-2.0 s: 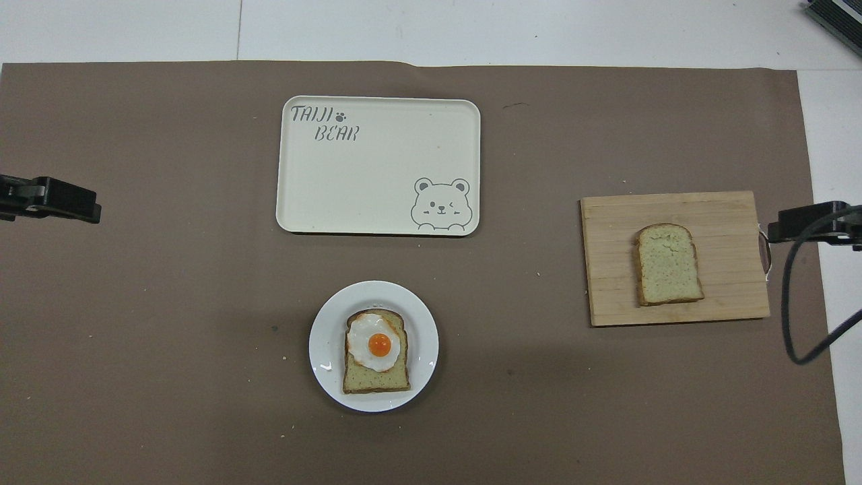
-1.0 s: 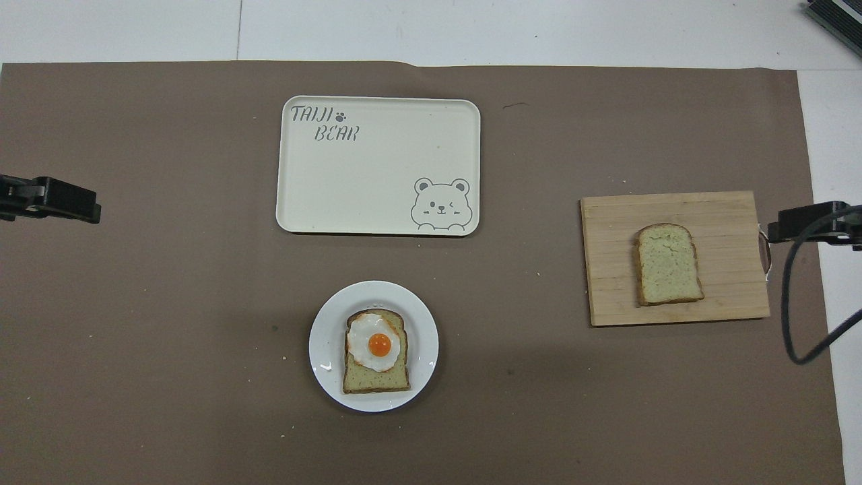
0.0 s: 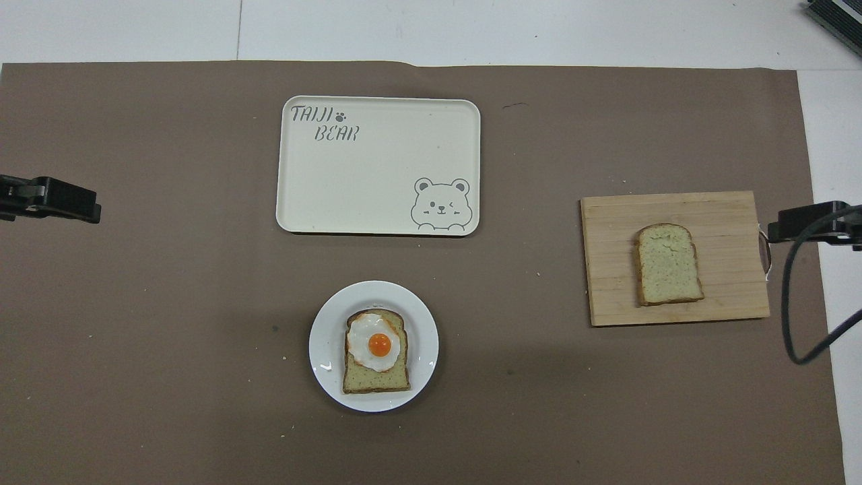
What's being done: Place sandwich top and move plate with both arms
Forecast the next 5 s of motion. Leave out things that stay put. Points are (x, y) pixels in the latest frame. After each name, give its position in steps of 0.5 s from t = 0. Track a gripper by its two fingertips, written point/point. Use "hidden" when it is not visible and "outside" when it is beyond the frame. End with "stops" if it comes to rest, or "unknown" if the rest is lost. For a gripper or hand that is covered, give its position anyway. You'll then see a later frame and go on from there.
robot's left gripper: (90, 214)/(11, 212) (105, 216)/(27, 212) (122, 217)/(47, 213) stops
robot's right gripper: (856, 240)/(776, 233) (856, 240)/(776, 233) (834, 224)/(758, 217) (767, 185)/(703, 182) (737, 190)/(684, 194) (716, 221)/(671, 228) (715, 240)/(672, 247) (701, 247)/(674, 252) (692, 248)/(683, 249) (690, 248)/(686, 249) (692, 244)/(689, 244)

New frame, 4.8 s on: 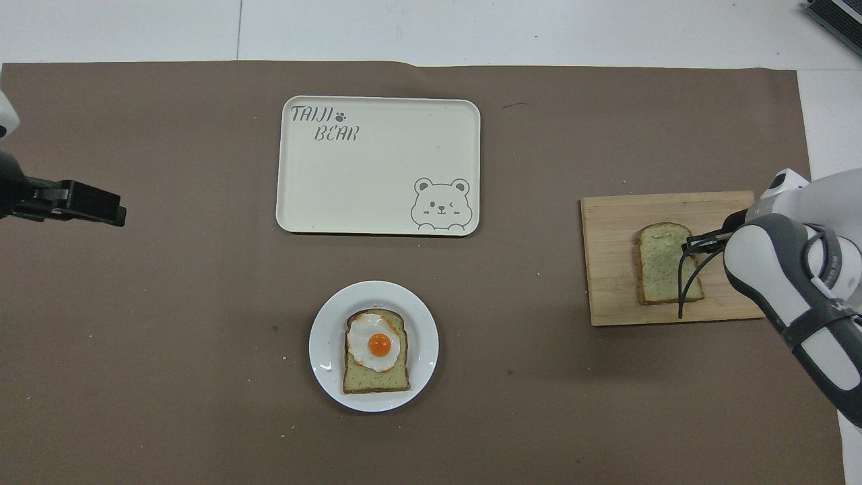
plain bread slice: (669, 263) (667, 257) (655, 263) (616, 272) (536, 288) (453, 304) (394, 318) (383, 335) (372, 344) (364, 350) (366, 349)
robot's left gripper: (116, 217)/(41, 213) (116, 217)/(41, 213) (117, 217)/(42, 213) (117, 217)/(42, 213) (109, 216)/(34, 213) (107, 216)/(32, 214) (112, 222)/(38, 220) (161, 235)/(100, 231) (203, 240)/(150, 235) (244, 254)/(202, 246) (275, 285)/(243, 276)
robot's right gripper: (690, 248)/(687, 249) (698, 240)/(695, 240) (685, 249)/(682, 249) (628, 258)/(626, 258) (551, 274)/(548, 274) (483, 287)/(479, 287) (429, 301)/(425, 301) (412, 322)/(409, 322) (394, 334)/(390, 335) (395, 334)/(392, 335) (411, 317)/(388, 320)

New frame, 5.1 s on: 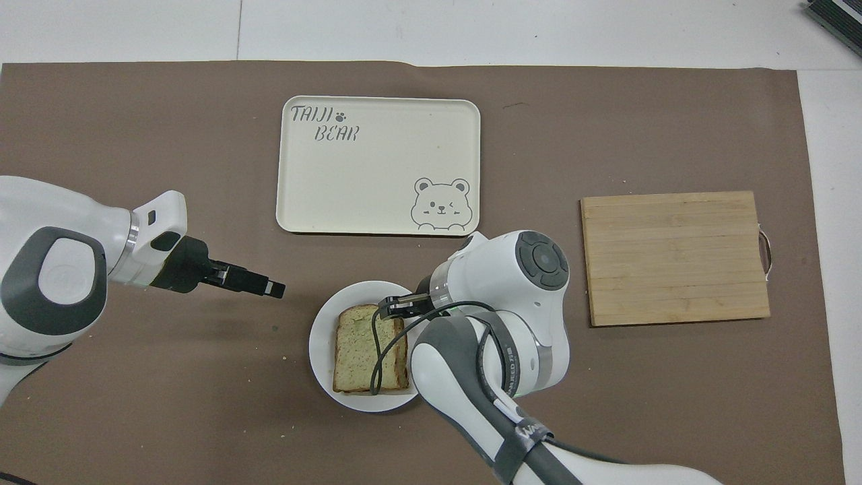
plain bread slice: (366, 349) (366, 349) (366, 349) (366, 349) (366, 349) (368, 348) (369, 345) (362, 321) (352, 271) (354, 205) (361, 158)
round white plate: (373, 346) (373, 346) (373, 346) (373, 346) (373, 346) (375, 346) (376, 344) (370, 321) (360, 271) (359, 204) (364, 158)
bread slice with fried egg: (376, 352) (376, 352) (376, 352) (376, 352) (376, 352) (377, 352) (379, 349) (371, 327) (363, 276) (363, 211) (369, 163)
robot's left gripper: (279, 289)/(250, 281) (301, 320)/(276, 320) (309, 335)/(286, 338) (322, 345)/(301, 344) (327, 346)/(311, 345) (322, 347)/(320, 347) (322, 348)/(322, 348) (311, 327)/(311, 327) (300, 278)/(300, 278) (298, 211)/(298, 212) (306, 165)/(305, 166)
robot's right gripper: (417, 311)/(388, 314) (489, 256)/(442, 266) (571, 225)/(519, 240) (636, 214)/(576, 226) (727, 221)/(660, 226) (783, 223)/(712, 222) (843, 230)/(764, 227) outside/(792, 239) (860, 251)/(780, 249) outside/(813, 254) outside/(812, 255)

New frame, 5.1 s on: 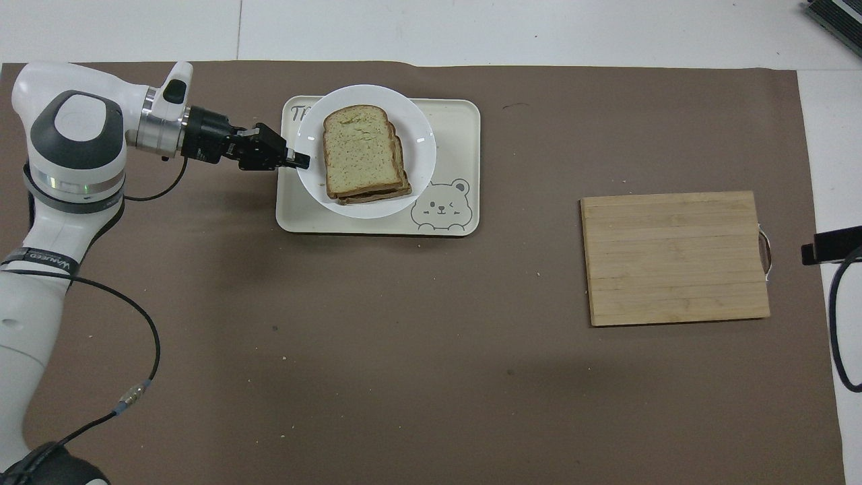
plain bread slice: (362, 152) (367, 155) (369, 165) stops
round white plate: (365, 152) (369, 156) (372, 166) (374, 167) stops
bread slice with fried egg: (370, 158) (374, 161) (376, 171) stops
robot's left gripper: (306, 162)/(306, 163) (315, 164)/(315, 165) (321, 173)/(320, 173) (332, 175)/(331, 176) (331, 158)/(315, 170) (307, 138)/(279, 148) (257, 118)/(218, 119) (187, 109)/(132, 102) (133, 147)/(68, 144) (100, 185)/(29, 183) (83, 209)/(7, 206)

